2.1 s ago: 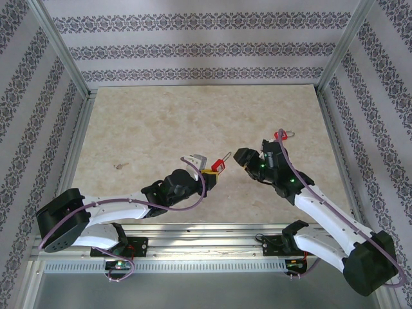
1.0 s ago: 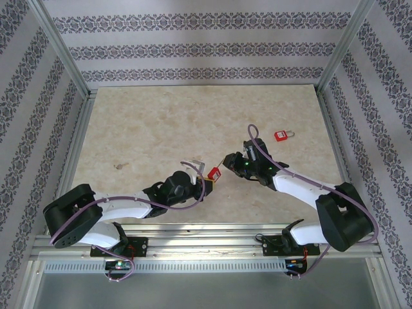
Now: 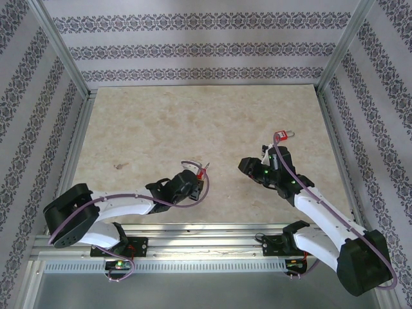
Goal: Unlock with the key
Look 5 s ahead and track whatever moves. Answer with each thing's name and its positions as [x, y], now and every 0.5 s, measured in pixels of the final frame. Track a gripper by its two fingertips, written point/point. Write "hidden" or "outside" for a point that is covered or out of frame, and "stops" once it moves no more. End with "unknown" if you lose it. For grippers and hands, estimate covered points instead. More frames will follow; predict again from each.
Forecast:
red padlock with key inserted: [202, 173] [208, 181] [213, 189] [213, 190] [212, 192] [210, 192] [211, 189] [214, 188] [220, 190] stops
robot's left gripper: [197, 180]/[200, 182] [201, 190]/[204, 192] [206, 197]/[209, 199] [206, 197]/[209, 199] [206, 199]/[209, 201] [204, 200]/[207, 202] [204, 197]/[207, 198] [207, 197]/[211, 198] [196, 193]/[206, 193] [184, 173]/[204, 174] [148, 154]/[172, 153]
robot's right gripper: [239, 164]/[245, 169] [241, 163]/[247, 168] [242, 163]/[248, 168] [228, 178]/[234, 183] [216, 179]/[221, 183] [216, 180]/[216, 180] [215, 176]/[215, 176] [217, 176]/[217, 176] [221, 179]/[221, 179] [225, 173]/[235, 178] [245, 158]/[267, 163]

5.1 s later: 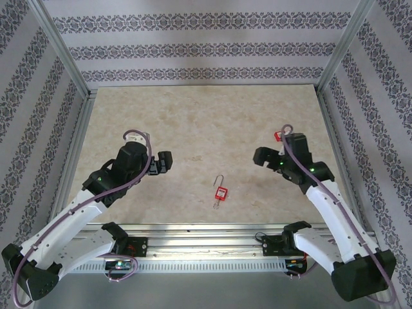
small silver key: hidden hidden hidden [120, 166] [120, 166] [139, 164] [162, 163] [186, 160] [200, 154] [202, 152] [206, 155]
robot's left gripper: [143, 156]/[167, 155] [110, 166]/[133, 158] [108, 172]/[119, 165] [113, 169]/[120, 163] [117, 164]/[117, 164] [125, 160]/[125, 160] [153, 152]/[153, 152] [183, 154]/[183, 154] [201, 149]/[201, 149] [201, 147]/[201, 147] [210, 156]/[210, 156]
robot's right gripper: [258, 155]/[280, 163] [255, 160]/[276, 167] [235, 175]/[256, 174] [235, 180]/[255, 178] [233, 181]/[253, 179] [227, 176]/[247, 176] [215, 163]/[230, 168] [202, 155]/[210, 169] [203, 149]/[205, 166] [202, 145]/[202, 163] [200, 144]/[198, 161]

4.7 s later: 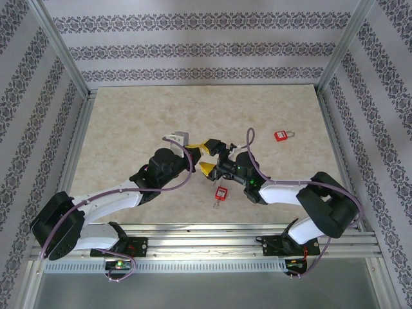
small silver key: [202, 151] [209, 158] [210, 161] [209, 162] [212, 162] stops
robot's left gripper: [201, 147]/[201, 147] [209, 156]/[209, 156] [206, 159]/[206, 159] [204, 161]/[204, 161] [201, 162]/[209, 167] [207, 167]/[215, 168] [211, 166]/[215, 163] [213, 162]/[214, 159] [216, 158]/[217, 156] [217, 158]/[217, 158] [214, 159]/[214, 159]
robot's right gripper: [201, 145]/[200, 162] [200, 145]/[198, 160] [204, 144]/[203, 154] [206, 147]/[206, 151] [209, 150]/[209, 151] [211, 149]/[211, 149] [213, 147]/[213, 148] [213, 148]/[213, 149] [213, 148]/[213, 149] [213, 148]/[213, 148] [230, 141]/[236, 152]

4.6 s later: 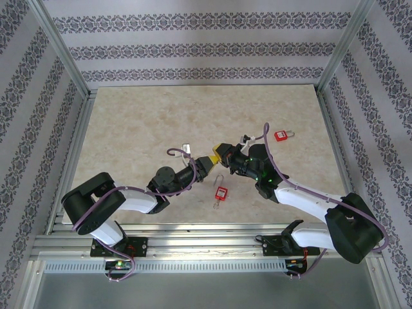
red padlock: [284, 135] [284, 135] [284, 135] [284, 135] [284, 135] [283, 134] [281, 133] [282, 134] [281, 135] [259, 130] [224, 120]
small silver key: [217, 160] [214, 162] [211, 164] [208, 165] [204, 165] [200, 166] [198, 167] [198, 167] [198, 167] [195, 158] [191, 143]
robot's left gripper: [217, 158]/[217, 158] [212, 156]/[212, 156] [209, 161]/[209, 161] [205, 164]/[205, 164] [201, 164]/[202, 164] [196, 165]/[196, 165] [194, 166]/[194, 166] [194, 167]/[194, 167] [194, 167]/[194, 167] [193, 158]/[193, 158] [187, 142]/[187, 143]
robot's right gripper: [213, 148]/[214, 149] [244, 134]/[254, 146] [276, 146]/[291, 159] [278, 136]/[291, 151] [277, 130]/[290, 145] [273, 126]/[285, 138] [276, 135]/[284, 142] [275, 134]/[286, 142] [279, 135]/[284, 138] [251, 125]/[255, 129] [215, 112]/[217, 117]

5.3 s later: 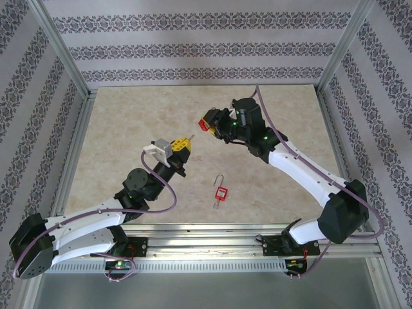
red padlock: [208, 120] [202, 124] [196, 126] [195, 126] [195, 126] [196, 127] [199, 125] [205, 119] [210, 113] [214, 110] [218, 108]
small silver key: [191, 138] [192, 138] [189, 138] [187, 137] [187, 137] [188, 136] [191, 135] [198, 129] [204, 122] [207, 121] [210, 119]
robot's left gripper: [187, 140]/[187, 140] [188, 140]/[189, 140] [186, 140]/[186, 140] [184, 139]/[184, 139] [184, 139]/[184, 139] [185, 139]/[185, 139] [189, 137]/[189, 138] [197, 127]/[197, 128] [200, 123]/[201, 123] [205, 122]/[205, 122] [208, 122]/[208, 122]
robot's right gripper: [204, 118]/[206, 123] [197, 122]/[200, 126] [192, 124]/[195, 128] [191, 124]/[193, 128] [189, 125]/[192, 130] [189, 126]/[191, 131] [192, 125]/[195, 130] [201, 115]/[203, 120] [205, 110]/[207, 115] [209, 110]/[213, 115] [211, 110]/[215, 114]

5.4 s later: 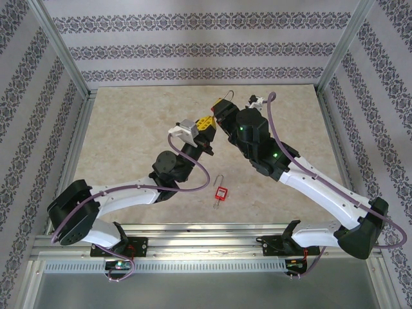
red padlock: [221, 104] [222, 103] [221, 102] [225, 102] [228, 102] [219, 115] [210, 127] [203, 137] [199, 144] [203, 141] [208, 138]
small silver key: [213, 115] [214, 115] [214, 114] [216, 111] [220, 110] [213, 124] [207, 139] [201, 148] [197, 155] [202, 152] [206, 150]
robot's left gripper: [212, 119]/[212, 119] [214, 114]/[214, 114] [213, 116]/[213, 116] [215, 114]/[216, 114] [221, 113]/[221, 113] [208, 119]/[220, 125] [204, 130]/[216, 138] [198, 137]/[209, 147] [198, 145]/[208, 157] [197, 145]/[205, 156] [215, 158]/[217, 160]
robot's right gripper: [214, 106]/[218, 110] [215, 102]/[218, 106] [215, 104]/[218, 109] [218, 104]/[221, 109] [220, 106]/[222, 111] [217, 117]/[219, 122] [207, 129]/[210, 133] [198, 138]/[201, 142] [197, 143]/[201, 147] [210, 134]/[213, 139] [209, 135]/[212, 139]

